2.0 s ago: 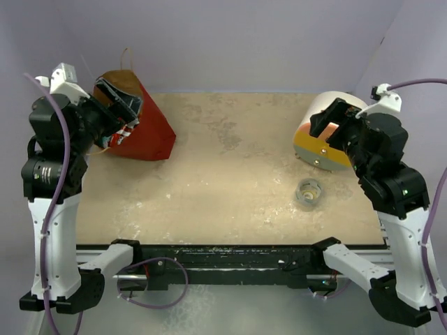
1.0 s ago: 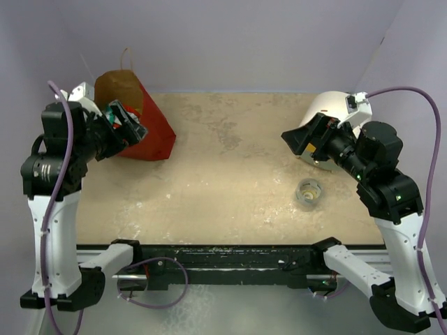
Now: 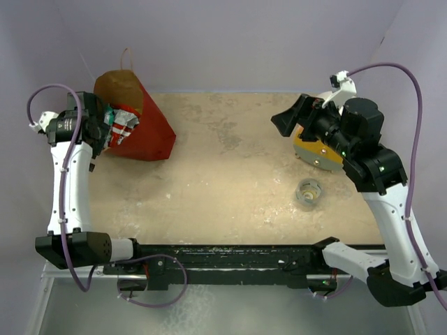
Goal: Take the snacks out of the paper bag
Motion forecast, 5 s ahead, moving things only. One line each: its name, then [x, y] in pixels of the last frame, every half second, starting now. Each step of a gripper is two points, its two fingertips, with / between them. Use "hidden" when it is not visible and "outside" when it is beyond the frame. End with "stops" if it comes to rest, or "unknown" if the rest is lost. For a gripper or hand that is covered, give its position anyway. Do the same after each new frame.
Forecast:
red paper bag: [134, 119] [134, 119] [132, 132] [129, 149] stops
teal candy packet: [108, 124] [108, 124] [105, 139] [103, 158] stops
red chip bag: [123, 126] [123, 126] [122, 141] [121, 160] stops
robot's left gripper: [89, 163]/[100, 138] [98, 152]/[98, 149] [101, 157]/[101, 157] [94, 193]/[97, 186] [71, 134]/[85, 111] [111, 83]/[125, 67] [132, 75]/[136, 71] [144, 81]/[145, 80] [171, 86]/[173, 85] [118, 83]/[135, 71] [136, 86]/[143, 81]
robot's right gripper: [274, 116]/[298, 119] [273, 111]/[299, 112] [272, 111]/[297, 112] [265, 120]/[288, 119] [261, 125]/[288, 119] [274, 120]/[303, 117] [286, 118]/[317, 117] [284, 118]/[316, 117] [278, 120]/[309, 117] stops

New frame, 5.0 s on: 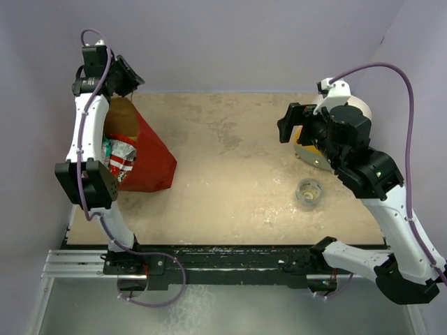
red paper bag: [129, 149] [137, 150] [155, 158] [168, 161] [176, 161] [183, 162] [190, 164] [203, 167] [209, 169] [208, 168] [187, 169]
teal candy packet: [103, 158] [112, 151] [152, 140] [171, 140] [181, 143] [187, 145] [191, 147] [203, 150] [208, 151] [208, 151] [190, 150]
red chip bag: [121, 161] [126, 157] [156, 150] [171, 152] [178, 155] [185, 157] [191, 159] [202, 163] [207, 164] [207, 164] [188, 165]
robot's left gripper: [137, 85]/[143, 81] [159, 85]/[159, 85] [208, 118]/[208, 118] [229, 134]/[229, 134] [208, 132]/[228, 129] [173, 136]/[196, 141] [151, 130]/[179, 127] [117, 157]/[146, 145] [131, 156]/[151, 149] [143, 145]/[143, 145] [130, 126]/[130, 126]
robot's right gripper: [280, 120]/[310, 118] [278, 120]/[309, 118] [272, 122]/[301, 119] [259, 126]/[285, 127] [249, 131]/[271, 137] [216, 140]/[228, 148] [239, 154]/[239, 154] [264, 152]/[264, 152] [265, 152]/[265, 152] [265, 154]/[265, 154] [238, 154]/[238, 154]

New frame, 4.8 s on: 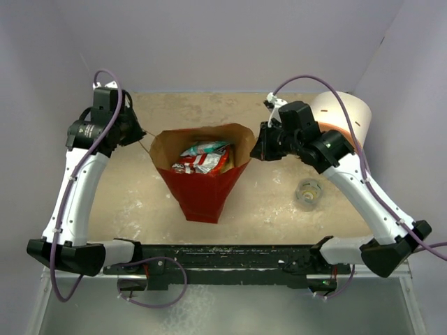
red paper bag: [202, 167] [158, 173] [165, 179] [178, 183] [176, 182] [175, 181] [174, 181] [162, 180] [158, 179] stops
teal candy packet: [205, 149] [162, 152] [172, 153] [183, 156] [179, 155] [177, 154] [177, 155] [168, 155] [164, 155] stops
red chip bag: [202, 163] [160, 170] [164, 176] [184, 182] [183, 181] [182, 180] [182, 180] [168, 178] [163, 178] stops
robot's left gripper: [140, 134]/[140, 134] [115, 119]/[115, 119] [150, 129]/[150, 129] [156, 134]/[156, 134] [143, 135]/[143, 135] [130, 142]/[130, 142] [130, 142]/[130, 142] [123, 143]/[123, 143] [124, 138]/[124, 138] [124, 140]/[124, 140] [127, 144]/[127, 144]
robot's right gripper: [252, 153]/[252, 153] [201, 158]/[201, 158] [206, 184]/[208, 183] [221, 180]/[236, 170] [203, 167]/[217, 155] [237, 168]/[254, 167] [233, 191]/[241, 190] [205, 186]/[205, 186] [198, 185]/[199, 184] [197, 181]/[207, 166] [173, 177]/[173, 167]

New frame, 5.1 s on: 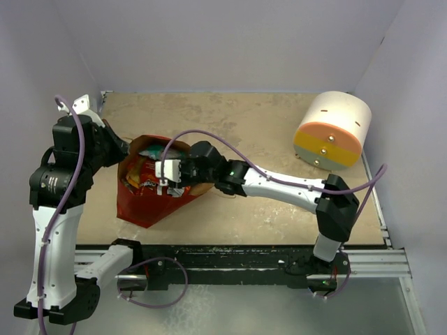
teal candy packet: [164, 155] [164, 155] hidden hidden [167, 154] [203, 153] [244, 116] [244, 125] [247, 127] [251, 130] [251, 130]
robot's left gripper: [128, 144]/[128, 144] [128, 149]/[128, 149] [128, 150]/[128, 150] [126, 151]/[126, 151] [124, 147]/[124, 147] [115, 150]/[115, 150] [116, 153]/[116, 153] [119, 153]/[119, 153] [119, 152]/[119, 152] [117, 151]/[117, 151] [113, 152]/[113, 152]
robot's right gripper: [173, 177]/[172, 167] [170, 165]/[170, 153] [164, 161]/[166, 148] [163, 151]/[163, 151] [167, 151]/[167, 151] [216, 146]/[216, 146] [252, 108]/[252, 108] [241, 115]/[241, 115] [255, 117]/[266, 118] [227, 146]/[241, 138] [208, 158]/[220, 150]

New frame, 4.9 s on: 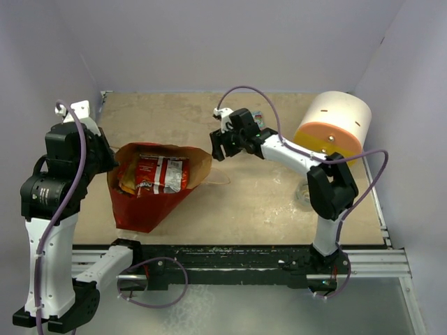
red paper bag: [154, 183] [153, 184] [157, 183] [159, 182] [157, 182] [152, 183] [158, 189] [161, 193] [159, 191] [157, 187] [156, 188]
red chip bag: [161, 175] [160, 179] [163, 181] [165, 181] [163, 181] [160, 187] [163, 192] [166, 195] [163, 194] [158, 191] [155, 190]
robot's left gripper: [113, 152]/[113, 152] [119, 146]/[119, 146] [126, 135]/[126, 135] [122, 143]/[122, 143] [121, 142]/[121, 142] [122, 131]/[122, 131] [131, 143]/[131, 143] [132, 145]/[132, 145] [125, 143]/[125, 143] [123, 144]/[123, 144] [119, 145]/[119, 145]
robot's right gripper: [212, 156]/[224, 149] [180, 169]/[189, 158] [187, 164]/[200, 153] [212, 180]/[226, 171] [217, 185]/[217, 185] [180, 191]/[180, 191] [186, 199]/[194, 191] [166, 202]/[175, 184] [154, 206]/[160, 189] [148, 199]/[152, 191] [144, 186]/[144, 186]

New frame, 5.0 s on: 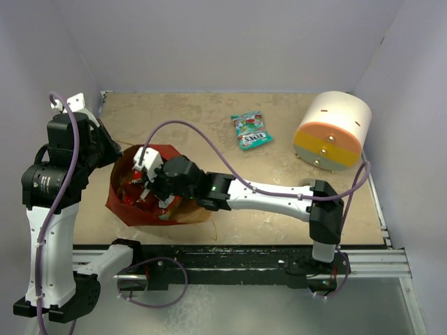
red chip bag: [155, 190] [175, 170] [244, 147] [257, 161] [260, 165] stops
robot's left gripper: [118, 146]/[118, 146] [112, 149]/[112, 149] [112, 150]/[112, 150] [116, 153]/[116, 153] [121, 158]/[121, 158] [122, 164]/[122, 164] [125, 169]/[125, 169] [124, 173]/[124, 173] [125, 174]/[125, 174] [124, 173]/[124, 173] [121, 170]/[121, 170]
robot's right gripper: [144, 183]/[144, 183] [170, 166]/[170, 166] [242, 135]/[242, 135] [247, 153]/[247, 153] [237, 166]/[253, 161] [205, 169]/[219, 157] [167, 189]/[169, 174] [161, 187]/[162, 173] [163, 185]/[163, 171] [156, 175]/[156, 174] [172, 177]/[172, 177]

